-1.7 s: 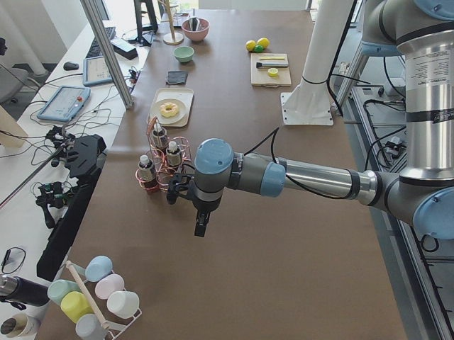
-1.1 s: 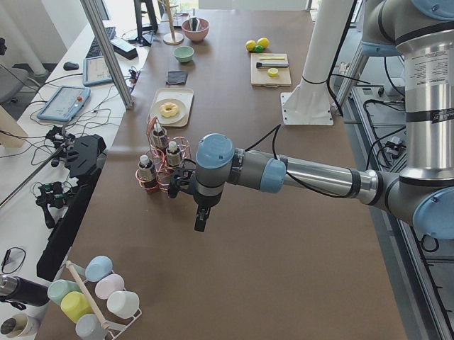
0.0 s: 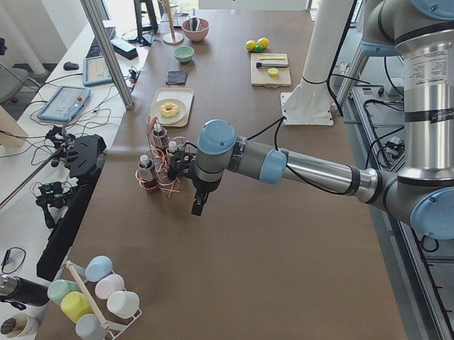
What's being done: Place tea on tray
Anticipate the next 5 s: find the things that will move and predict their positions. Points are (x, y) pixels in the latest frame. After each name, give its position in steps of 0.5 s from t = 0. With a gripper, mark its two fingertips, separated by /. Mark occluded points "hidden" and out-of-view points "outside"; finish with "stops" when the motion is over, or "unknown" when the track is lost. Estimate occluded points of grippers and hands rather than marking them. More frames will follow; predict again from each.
tea bottle with white cap: (175, 158) (175, 158) (175, 158) (175, 158) (175, 158) (175, 158) (175, 155) (179, 138) (185, 118) (190, 98) (211, 90)
robot's left gripper: (197, 212)/(205, 188) (183, 183)/(192, 162) (171, 150)/(180, 132) (171, 148)/(179, 132) (167, 155)/(175, 141) (169, 152)/(173, 144) (170, 149)/(173, 143) (167, 132)/(170, 126) (165, 103)/(167, 97) (184, 83)/(186, 78) (209, 77)/(211, 72)

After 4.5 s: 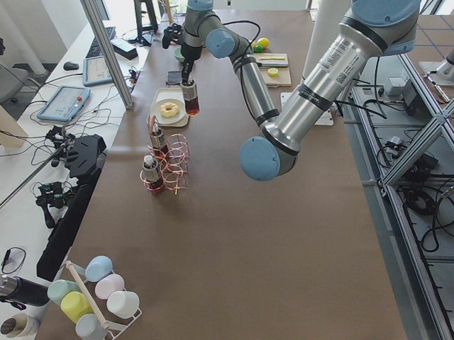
tea bottle with white cap: (190, 97) (212, 90) (221, 90) (226, 93) (231, 95) stops
robot's left gripper: (185, 83)/(187, 77) (210, 77)/(211, 72) (219, 77)/(221, 74) (226, 80)/(227, 76) (229, 82)/(230, 78) (230, 83)/(231, 80) (230, 84)/(232, 80) (230, 85)/(232, 78) (226, 83)/(230, 72) (211, 95)/(217, 84) (198, 112)/(207, 100)
robot's right gripper: (228, 7)/(226, 1) (228, 7)/(226, 2) (229, 8)/(226, 4) (230, 8)/(227, 4) (230, 9)/(227, 4) (230, 9)/(228, 5) (230, 9)/(228, 5) (230, 9)/(227, 5) (225, 10)/(223, 6) (217, 25)/(215, 19) (215, 53)/(215, 47)

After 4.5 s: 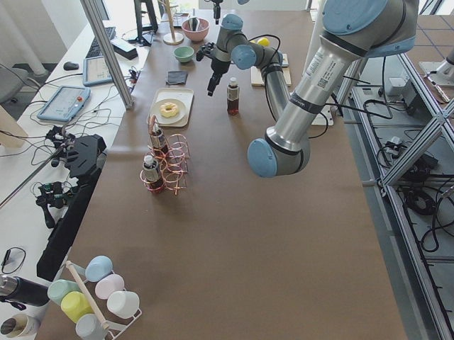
tea bottle with white cap: (233, 97) (233, 97) (233, 97) (233, 97) (233, 97) (233, 97) (233, 97) (221, 87) (203, 81) (182, 78) (171, 77)
robot's left gripper: (210, 96)/(216, 85) (198, 113)/(207, 101) (188, 138)/(199, 126) (186, 152)/(199, 138) (190, 162)/(202, 148) (191, 165)/(204, 150) (191, 166)/(204, 151) (191, 171)/(204, 156) (201, 192)/(213, 173) stops
robot's right gripper: (216, 26)/(214, 20) (215, 53)/(216, 47) (222, 67)/(225, 61) (230, 78)/(232, 71) (234, 85)/(235, 78) (230, 87)/(231, 81) (230, 86)/(230, 83) (221, 79)/(222, 75) (194, 64)/(195, 60) (168, 62)/(170, 58) (164, 66)/(165, 62)

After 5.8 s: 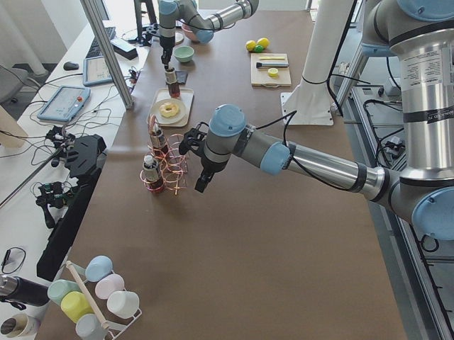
robot's left gripper: (201, 189)/(213, 169) (201, 190)/(213, 170) (201, 190)/(213, 170) (202, 193)/(214, 173) (204, 200)/(214, 178) (208, 208)/(215, 186) (211, 214)/(218, 190) (213, 219)/(220, 195) (214, 223)/(223, 199) (216, 235)/(223, 210) (215, 236)/(222, 211)
robot's right gripper: (166, 69)/(168, 66) (167, 70)/(168, 67) (164, 64)/(168, 56) (179, 34)/(182, 27) (207, 8)/(206, 1) outside outside stops

